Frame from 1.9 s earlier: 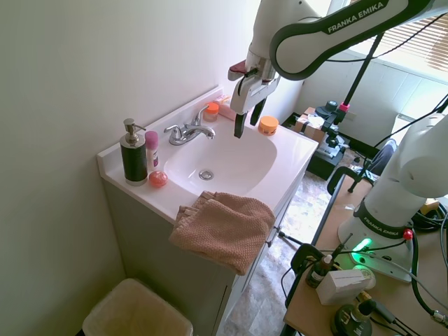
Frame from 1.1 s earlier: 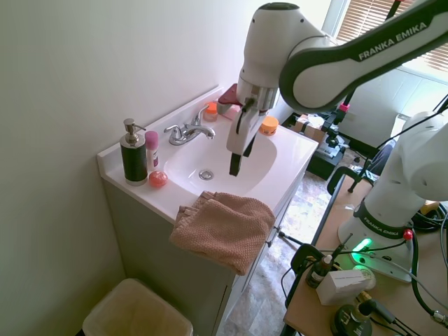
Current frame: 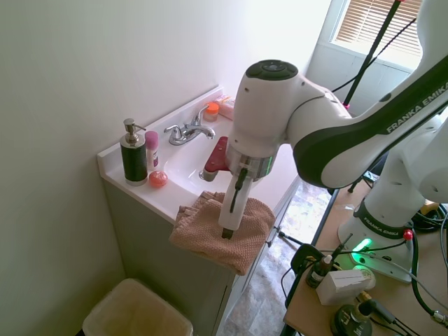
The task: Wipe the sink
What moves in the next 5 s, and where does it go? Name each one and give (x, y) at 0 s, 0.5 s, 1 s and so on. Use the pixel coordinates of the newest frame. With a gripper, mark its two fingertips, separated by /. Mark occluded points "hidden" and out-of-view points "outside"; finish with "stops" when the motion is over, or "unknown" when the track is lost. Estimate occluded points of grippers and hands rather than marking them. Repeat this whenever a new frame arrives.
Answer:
pinkish-brown towel: (224, 230) (224, 230) (225, 231) (225, 231) (225, 228) (224, 220) (224, 212) (224, 202) (228, 192) (236, 183) (246, 171)
gripper: (240, 208)/(230, 236) (231, 203)/(219, 228) (236, 210)/(223, 235) (235, 211)/(222, 236) (233, 214)/(223, 234) (231, 218)/(224, 230) (226, 212)/(224, 215) (225, 195)/(223, 197) (228, 185)/(225, 187) (237, 179)/(235, 181) (246, 165)/(244, 167)

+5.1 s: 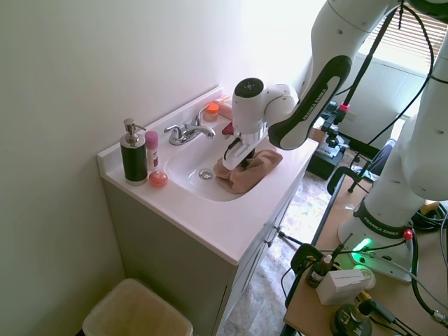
pinkish-brown towel: (247, 169) (250, 162) (245, 157) (237, 159) (226, 164) (219, 169) (217, 175) (214, 181) (214, 183) (215, 183) (219, 191)
gripper: (247, 164)/(245, 166) (249, 158)/(247, 160) (243, 152)/(242, 154) (234, 151)/(232, 153) (222, 156)/(220, 158) (212, 163)/(210, 165) (209, 175)/(207, 177) (208, 183)/(206, 184) (208, 188)/(205, 189) (212, 189)/(209, 191) (219, 190)/(216, 191)

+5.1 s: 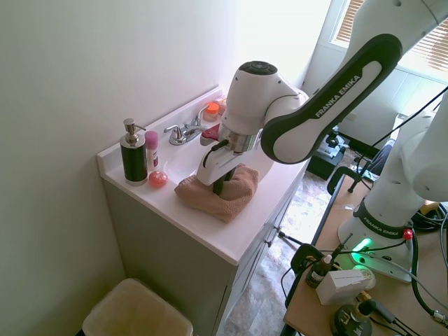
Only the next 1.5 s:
pinkish-brown towel: (219, 192) (225, 206) (229, 210) (232, 212)
gripper: (221, 190)/(218, 192) (230, 203)/(228, 205) (237, 208)/(235, 211) (236, 205)/(234, 207)

